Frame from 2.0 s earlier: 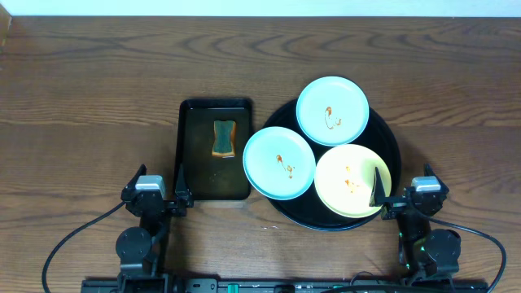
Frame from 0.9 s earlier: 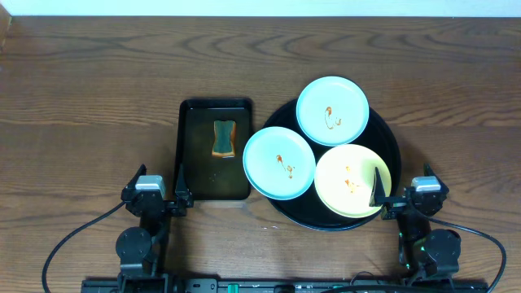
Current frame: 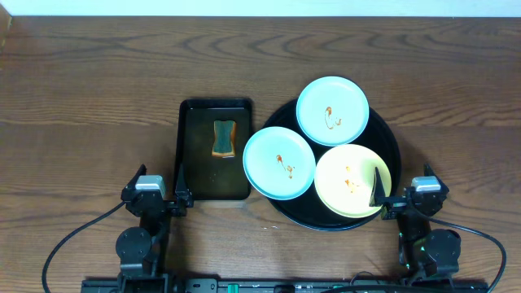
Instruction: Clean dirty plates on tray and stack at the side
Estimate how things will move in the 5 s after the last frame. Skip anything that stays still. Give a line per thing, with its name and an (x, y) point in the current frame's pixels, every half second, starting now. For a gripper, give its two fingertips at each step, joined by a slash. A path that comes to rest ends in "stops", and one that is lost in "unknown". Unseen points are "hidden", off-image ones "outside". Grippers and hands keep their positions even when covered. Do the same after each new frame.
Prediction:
robot's left gripper: (145, 168)/(181, 166) (144, 168)/(180, 166) (147, 171)/(181, 165) (150, 147)/(184, 140) (151, 135)/(185, 128) (181, 114)/(211, 109) (215, 133)/(237, 132) (218, 140)/(231, 140) (219, 134)/(221, 134) (217, 135)/(218, 135) (217, 143)/(219, 143)
robot's right gripper: (377, 167)/(423, 164) (378, 167)/(424, 164) (378, 165)/(421, 166) (368, 151)/(410, 150) (362, 144)/(403, 138) stops

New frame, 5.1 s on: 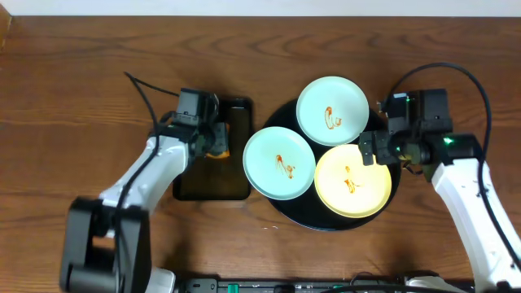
green and orange sponge: (217, 141) (214, 144) (213, 149) (213, 149) (215, 149) (220, 150) (221, 150) (221, 150) (221, 150) (221, 150) (237, 143)
yellow plate: (353, 181) (353, 180) (352, 177) (349, 169) (349, 162) (357, 159) (365, 157) (367, 156) (367, 156) (367, 156) (362, 159)
light blue plate: (279, 163) (279, 163) (276, 163) (270, 165) (269, 167) (278, 166) (288, 158) (290, 156) (290, 156) (290, 156) (286, 154)
light blue plate: (332, 111) (332, 111) (326, 109) (310, 108) (301, 107) (309, 103) (321, 99) (324, 98) stops
round black tray: (330, 162) (330, 162) (326, 163) (319, 165) (319, 165) (326, 160) (334, 155) stops
robot's right gripper: (360, 144)/(399, 137) (366, 151)/(396, 148) (376, 156)/(391, 154) (382, 159)/(383, 159) (383, 164)/(383, 164) (395, 160)/(396, 160) (400, 157)/(406, 159) (384, 143)/(400, 145) (382, 141)/(400, 142) (384, 138)/(403, 139) (383, 155)/(393, 156)

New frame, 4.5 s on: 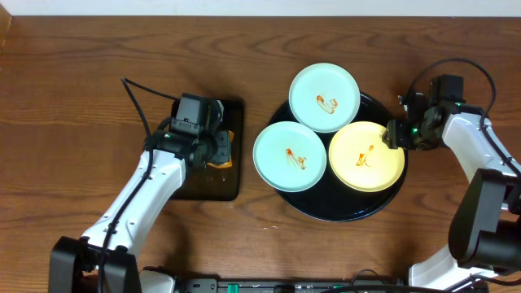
green and orange sponge: (221, 150) (237, 143) (253, 136) (292, 100) (318, 119) (344, 139) (370, 158) (356, 167) (348, 170) (355, 160) (346, 179)
yellow plate: (367, 156) (362, 159) (357, 161) (355, 162) stops
light blue plate: (290, 156) (286, 154) (283, 151) (281, 150) (281, 149) stops
robot's left gripper: (219, 146)/(221, 146) (219, 146)/(221, 146) (239, 132)/(240, 132) (289, 95)/(290, 96) (339, 118)/(340, 118) (358, 160)/(360, 161) (370, 150)/(372, 151) (355, 163)/(356, 164) (348, 164)/(349, 165) (351, 151)/(352, 152) (349, 175)/(351, 176)
robot's right gripper: (384, 138)/(403, 139) (383, 155)/(393, 156) (387, 159)/(387, 159) (387, 160)/(387, 160) stops

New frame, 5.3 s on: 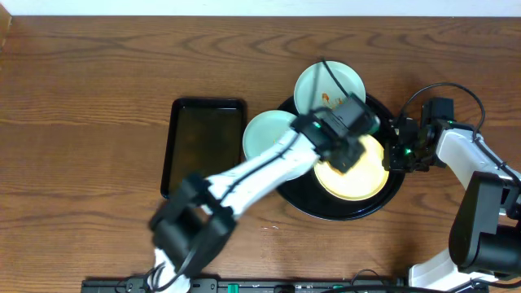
green and orange sponge: (343, 160) (278, 133) (254, 128) stops
yellow plate: (352, 164) (351, 164) (353, 151) (353, 144) (354, 138) (355, 132) (369, 131) (431, 135) (468, 142) (463, 150) (461, 152)
robot's left gripper: (348, 153)/(349, 154) (280, 126)/(282, 126) (255, 120)/(256, 120) stops
robot's right gripper: (384, 163)/(384, 163) (383, 163)/(383, 163) (387, 149)/(387, 149) (406, 132)/(406, 132) (388, 124)/(388, 124) (386, 116)/(386, 116) (388, 116)/(388, 116) (452, 129)/(452, 129) (509, 168)/(509, 168) (491, 146)/(493, 148) (391, 128)/(405, 134)

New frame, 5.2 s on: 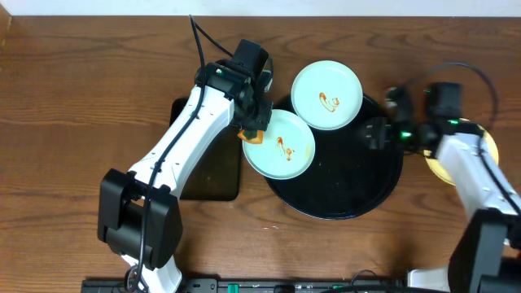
green and orange sponge: (253, 129) (257, 132) (261, 132) (284, 135) (317, 161) (327, 165) (327, 163) (326, 167) (324, 172) (312, 160) (319, 178)
light blue plate: (278, 144) (279, 147) (288, 157) (314, 159) (315, 161) (316, 161) stops
robot's left gripper: (254, 122)/(255, 122) (258, 124)/(260, 124) (258, 124)/(260, 124) (289, 131)/(290, 131) (327, 158)/(328, 158) (328, 159)/(329, 159) (327, 156)/(328, 156) (328, 162)/(329, 162) (320, 168)/(322, 168) (299, 153)/(301, 153) (324, 173)/(325, 173)
robot's right gripper: (352, 131)/(366, 131) (312, 144)/(317, 144) (320, 151)/(320, 151) (349, 153)/(349, 153) (350, 157)/(350, 157) (351, 158)/(351, 158) (351, 159)/(351, 159) stops

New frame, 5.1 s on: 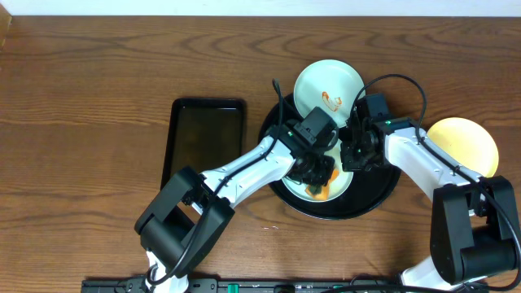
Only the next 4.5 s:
green and orange sponge: (322, 183) (326, 189) (329, 187) (319, 172) (300, 162) (259, 151) (218, 141) (215, 141) stops
light blue plate: (317, 165) (317, 166) (317, 166) (317, 166) (317, 167) (313, 164) (310, 162) (317, 151) (327, 139) (325, 135)
robot's left gripper: (323, 179)/(324, 179) (328, 188)/(329, 188) (331, 180)/(333, 181) (324, 174)/(325, 174) (300, 160)/(301, 160) (259, 145)/(261, 145) (215, 135)/(217, 135) (212, 136)/(213, 135) (208, 134)/(209, 134) (207, 134)/(209, 134)
robot's right gripper: (351, 163)/(351, 163) (352, 163)/(352, 163) (352, 164)/(352, 164) (352, 164)/(352, 164) (352, 165)/(353, 165) (346, 159)/(352, 159) (343, 157)/(343, 157) (351, 131)/(351, 131) (363, 119)/(363, 119) (341, 115)/(341, 115)

